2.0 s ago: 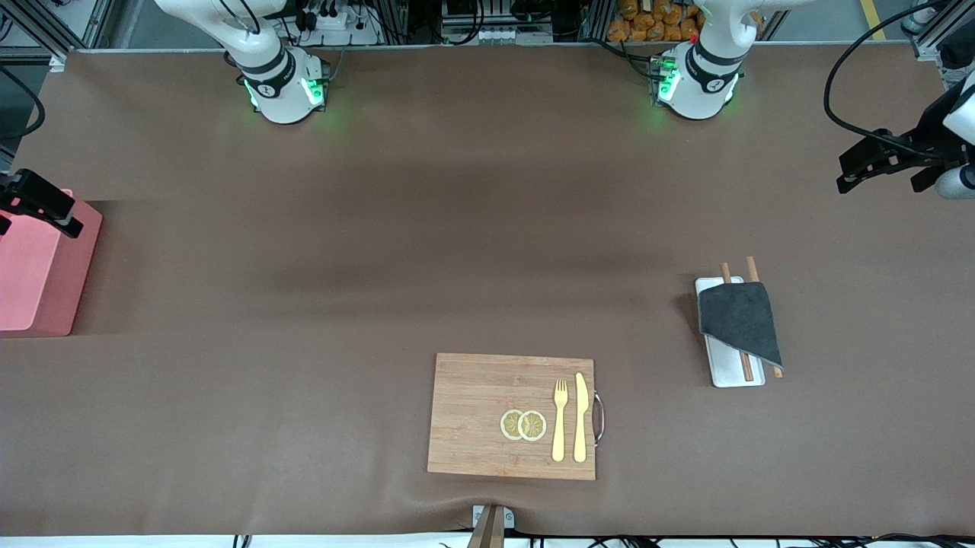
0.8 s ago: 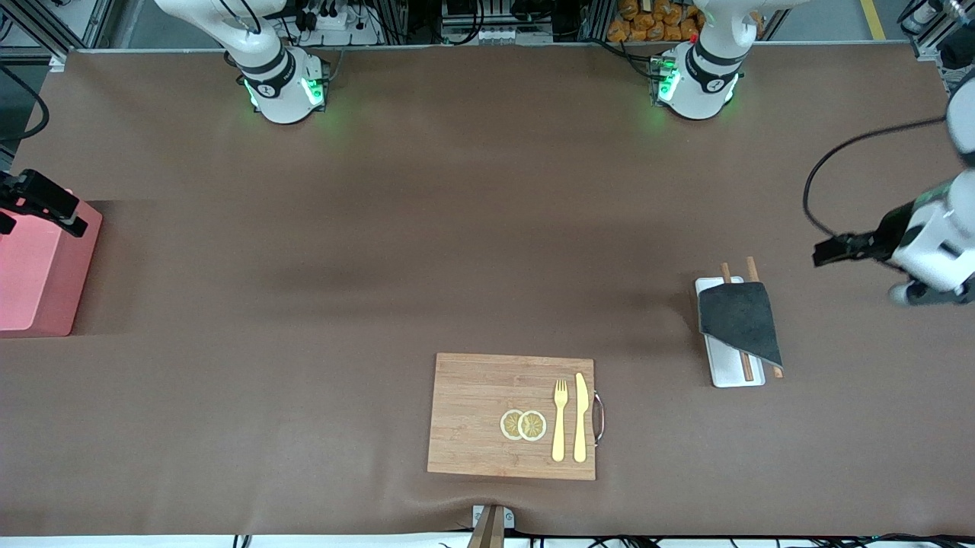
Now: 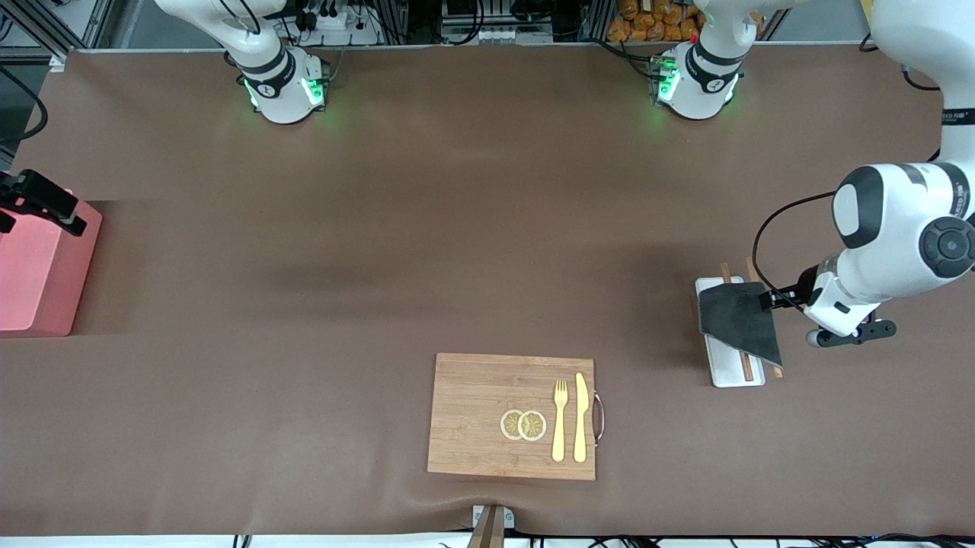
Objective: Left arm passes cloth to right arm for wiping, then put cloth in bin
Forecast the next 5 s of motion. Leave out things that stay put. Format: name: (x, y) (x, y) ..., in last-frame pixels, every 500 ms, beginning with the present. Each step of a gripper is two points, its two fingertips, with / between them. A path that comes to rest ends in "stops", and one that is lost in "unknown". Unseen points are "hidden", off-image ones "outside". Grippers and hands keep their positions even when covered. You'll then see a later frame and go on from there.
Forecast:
dark grey cloth: (740, 318) (740, 318) (742, 318) (742, 319) (743, 319) (717, 300) (632, 266) (533, 255) (448, 260) (380, 265) (366, 267)
robot's left gripper: (764, 305)/(792, 300) (759, 314)/(783, 309) (760, 315)/(775, 312) (765, 316)/(770, 315) (764, 315)/(766, 315) (732, 294)/(734, 294) (641, 254)/(642, 253) (518, 235)/(520, 235) (409, 237)/(410, 236) (372, 257)/(373, 256) (352, 253)/(352, 252)
robot's right gripper: (13, 227)/(79, 230) (18, 222)/(84, 225) (18, 222)/(84, 225) (19, 223)/(85, 226) (19, 223)/(84, 226) (29, 214)/(91, 220) (108, 180)/(147, 206) (209, 162)/(231, 208) (270, 183)/(284, 236) (292, 206)/(300, 260) (333, 226)/(338, 277)

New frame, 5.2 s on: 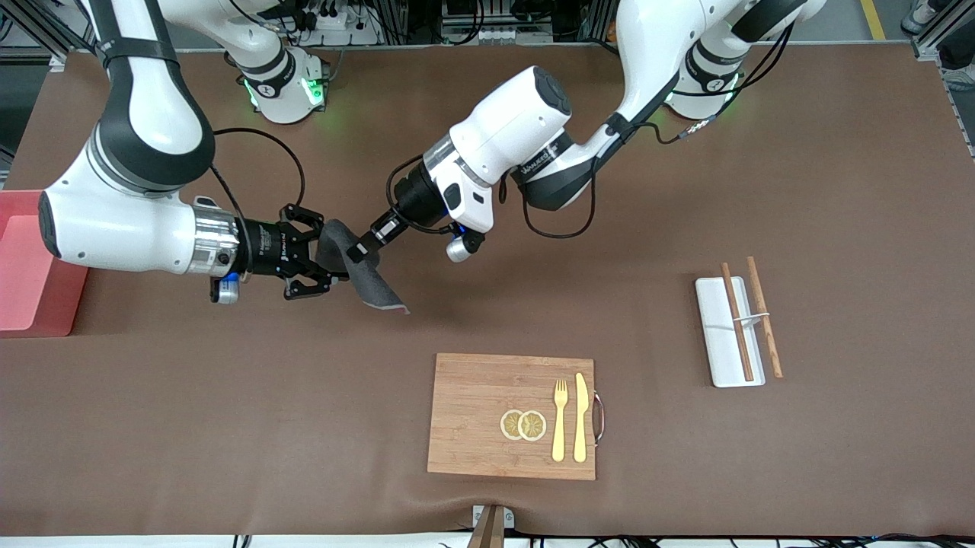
dark grey cloth: (361, 268) (368, 271) (339, 292) (308, 314) (244, 332) (94, 336) (133, 338) (245, 324) (343, 312) (310, 311) (154, 304)
robot's left gripper: (351, 256)/(352, 255) (356, 268)/(358, 266) (363, 282)/(377, 267) (457, 317)/(489, 289) (559, 326)/(600, 302) (677, 311)/(726, 297) (746, 300)/(804, 291) (786, 275)/(848, 265) (816, 245)/(878, 231) (819, 220)/(880, 205) (833, 215)/(894, 204)
robot's right gripper: (347, 238)/(350, 276) (359, 257)/(359, 258) (368, 274)/(368, 275) (372, 316)/(373, 317) (209, 339)/(210, 340) (31, 349)/(32, 349) (120, 343)/(121, 343) (252, 333)/(252, 333) (354, 315)/(354, 315) (310, 309)/(311, 309) (129, 310)/(130, 310)

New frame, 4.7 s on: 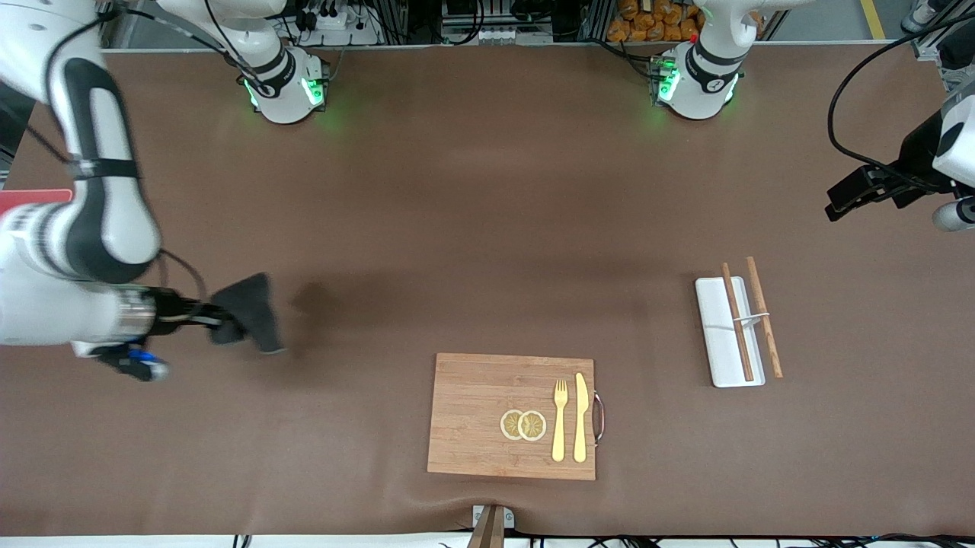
dark grey cloth: (248, 312) (65, 297) (4, 288) (11, 278) (17, 271) (20, 268) stops
robot's right gripper: (227, 312)/(228, 313) (36, 294)/(37, 294) outside outside outside/(1, 268) outside outside/(32, 281) (91, 299)/(140, 302) (107, 248)/(156, 254) (52, 228)/(109, 235) (37, 227)/(101, 232)

